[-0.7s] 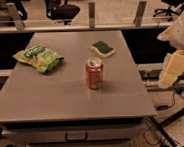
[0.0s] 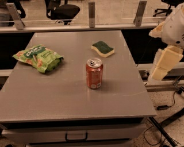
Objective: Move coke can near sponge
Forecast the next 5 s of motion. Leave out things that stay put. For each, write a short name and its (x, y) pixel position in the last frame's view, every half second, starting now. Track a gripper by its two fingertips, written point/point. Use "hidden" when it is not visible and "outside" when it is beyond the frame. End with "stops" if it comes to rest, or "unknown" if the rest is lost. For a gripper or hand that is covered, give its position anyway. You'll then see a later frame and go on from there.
red coke can: (94, 74) (94, 74) (94, 74) (94, 74) (94, 73) (93, 70) (91, 64) (89, 58) (86, 52) (89, 51) (91, 49)
robot gripper: (152, 82)/(150, 34) (126, 80)/(124, 35) (108, 80)/(106, 38) (98, 80)/(95, 46) (93, 76)/(91, 56) (92, 72)/(90, 56) (90, 66)/(88, 52) (87, 59)/(85, 46) (84, 53)/(83, 40) (87, 51)/(86, 39) (89, 49)/(89, 38)

